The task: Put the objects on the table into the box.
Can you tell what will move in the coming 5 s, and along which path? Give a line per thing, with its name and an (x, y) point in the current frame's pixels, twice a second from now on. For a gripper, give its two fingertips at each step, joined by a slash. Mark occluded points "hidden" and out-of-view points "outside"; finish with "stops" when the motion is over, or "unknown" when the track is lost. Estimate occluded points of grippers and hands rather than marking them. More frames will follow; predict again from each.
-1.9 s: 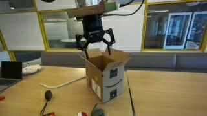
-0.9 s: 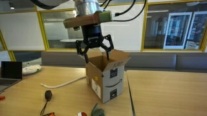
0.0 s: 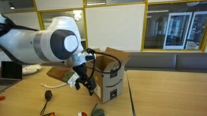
plush radish with green leaves: (91, 113) (91, 113) (91, 113) (91, 113) (91, 113) (91, 112) (93, 111) (97, 99) (100, 73) (89, 47) (75, 34)
open cardboard box: (104, 75) (104, 75) (104, 75) (104, 75) (104, 75) (104, 75) (104, 75) (104, 75) (105, 73) (103, 71) (104, 71)
gripper: (92, 94)/(79, 89) (91, 109)/(82, 100) outside/(84, 107) outside/(81, 109) outside/(80, 114) outside outside (91, 103)/(89, 101) (102, 74)/(99, 73) (87, 46)/(85, 46) (70, 33)/(68, 33)

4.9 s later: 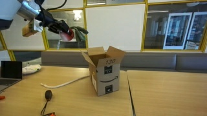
plush radish with green leaves: (72, 34) (82, 33) (93, 43) (104, 54) hidden hidden hidden hidden hidden hidden hidden
gripper: (71, 34)/(69, 35) (80, 32)/(78, 33) (95, 43)/(93, 43) (103, 54)/(101, 54) (107, 57)/(102, 56) (109, 56)/(101, 55) (99, 54)/(90, 54) (80, 56)/(71, 58) (67, 71)/(55, 72) (69, 89)/(53, 92) (68, 101)/(51, 106)

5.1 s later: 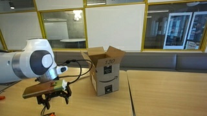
gripper: (67, 103)/(50, 108) (61, 113)/outside outside outside outside (55, 114)/outside (56, 114)/outside (56, 115)/outside outside outside outside

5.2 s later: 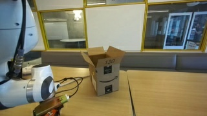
orange and black tape measure: (52, 113) (56, 94) (60, 72) (66, 51) (83, 42) hidden hidden hidden hidden hidden hidden
open cardboard box: (103, 71) (103, 71) (103, 71) (103, 71) (103, 71) (104, 71) (104, 71) (106, 71) (108, 72) stops
gripper: (58, 114)/outside (63, 95)/(50, 101) (67, 70)/(55, 76) (72, 50)/(63, 56) (87, 39)/(79, 45) (106, 47)/(98, 50) (113, 55)/(105, 56) (114, 55)/(106, 55) (107, 53)/(99, 54) (85, 58)/(75, 60) (65, 70)/(53, 73)

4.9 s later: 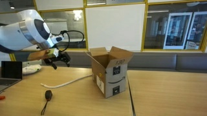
black tape measure with strap: (49, 95) (49, 95) (49, 95) (49, 95) (49, 95) (49, 95) (50, 95) (53, 93) (57, 83) (59, 67) (63, 56)
gripper: (69, 66)/(57, 68) (63, 83)/(50, 86) (63, 93)/(50, 96) (56, 94)/(43, 97) (52, 94)/(39, 97) (52, 95)/(40, 98) (55, 94)/(44, 97) (56, 93)/(51, 95) (59, 82)/(55, 84) (61, 66)/(57, 68) (67, 53)/(63, 55)

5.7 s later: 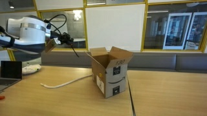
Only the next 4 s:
black tape measure with strap: (69, 41) (85, 40) (100, 43) (109, 53) (113, 58) hidden hidden hidden hidden
gripper: (72, 40)/(70, 42) (88, 37)/(85, 39) (103, 42)/(99, 43) (112, 54)/(108, 54) (116, 63)/(112, 63) (120, 65)/(112, 64) (116, 60)/(108, 60) (105, 46)/(96, 48) (85, 47)/(77, 49)

